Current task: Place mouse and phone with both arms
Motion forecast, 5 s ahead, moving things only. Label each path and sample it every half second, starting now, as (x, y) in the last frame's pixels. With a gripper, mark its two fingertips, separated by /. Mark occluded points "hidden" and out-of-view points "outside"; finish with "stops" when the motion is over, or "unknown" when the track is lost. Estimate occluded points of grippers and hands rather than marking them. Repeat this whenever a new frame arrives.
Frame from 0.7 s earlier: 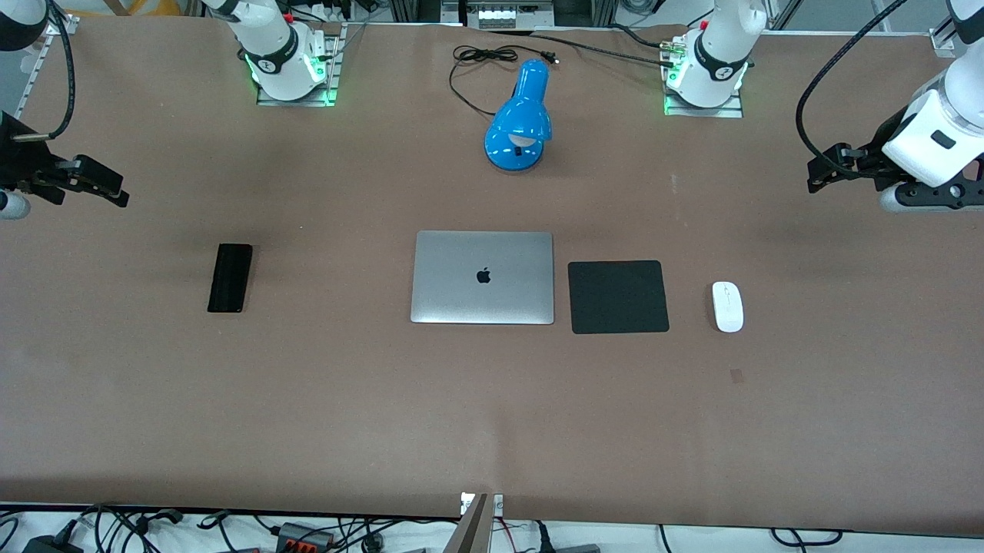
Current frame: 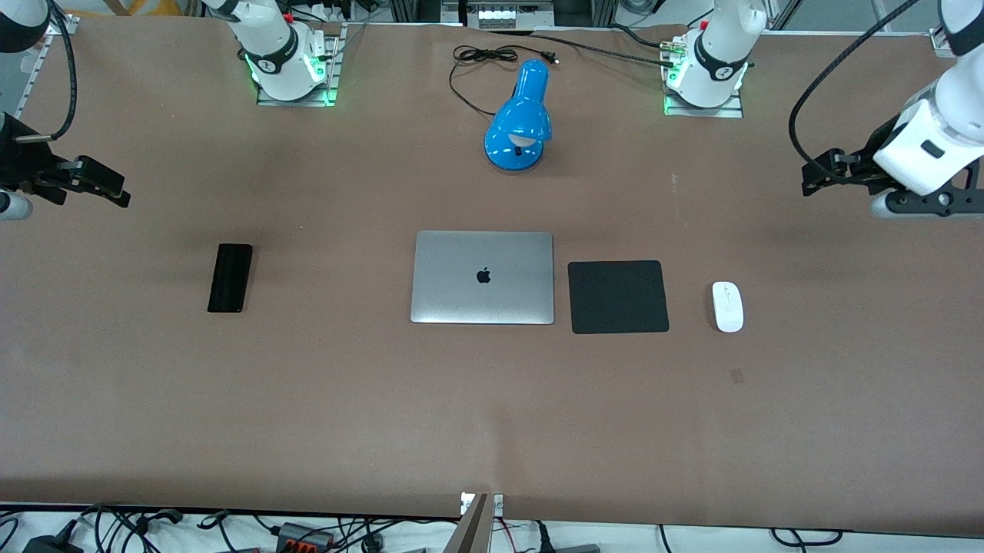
black phone: (231, 278) (231, 278) (231, 278) (231, 278) (231, 278) (231, 278) (231, 277) (259, 281) (329, 274) (377, 270) (380, 275)
white computer mouse: (727, 306) (727, 306) (727, 306) (727, 306) (727, 306) (727, 306) (726, 306) (699, 293) (643, 280) (621, 282) (620, 284)
robot's left gripper: (806, 191)/(866, 190) (772, 240)/(826, 241) (736, 289)/(782, 294) (718, 304)/(759, 308) (712, 310)/(752, 313) (713, 310)/(743, 312) (711, 310)/(737, 312) (681, 296)/(708, 300) (626, 282)/(652, 288) (606, 284)/(631, 289) (607, 284)/(632, 289)
robot's right gripper: (67, 200)/(125, 202) (105, 240)/(157, 242) (165, 278)/(210, 279) (199, 282)/(239, 284) (205, 277)/(243, 280) (210, 275)/(248, 279) (215, 275)/(246, 277) (243, 281)/(275, 279) (314, 273)/(346, 275) (358, 269)/(389, 272) (359, 274)/(390, 276)

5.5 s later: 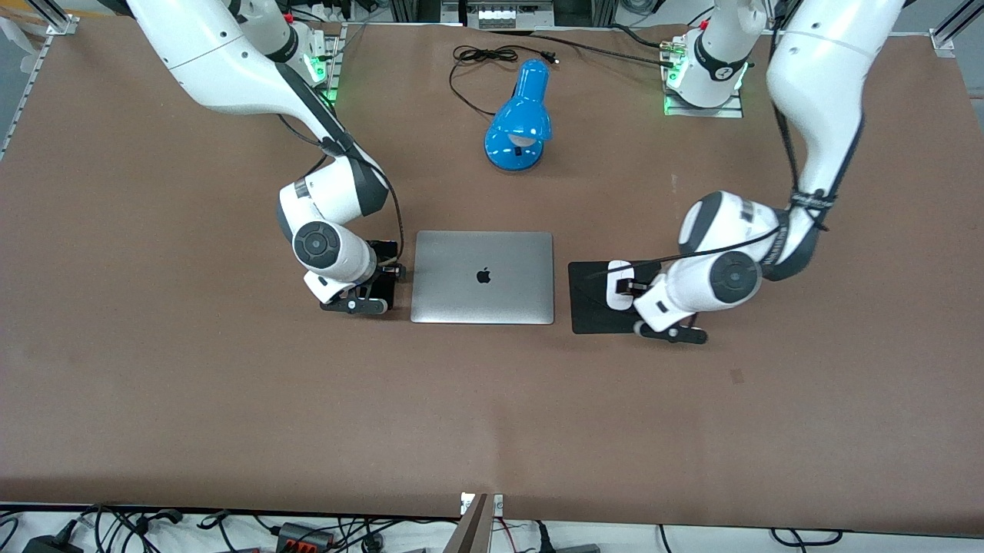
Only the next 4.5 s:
robot's left gripper: (625, 290)/(666, 295) (710, 279)/(758, 278) (827, 230)/(884, 220) (798, 195)/(858, 188) (799, 190)/(860, 184) (804, 191)/(865, 186) stops
robot's right gripper: (361, 274)/(394, 276) (333, 278)/(377, 280) (231, 275)/(286, 279) (100, 275)/(159, 281) (47, 264)/(108, 267) (46, 247)/(108, 249) (69, 211)/(128, 212) (60, 201)/(120, 202) stops

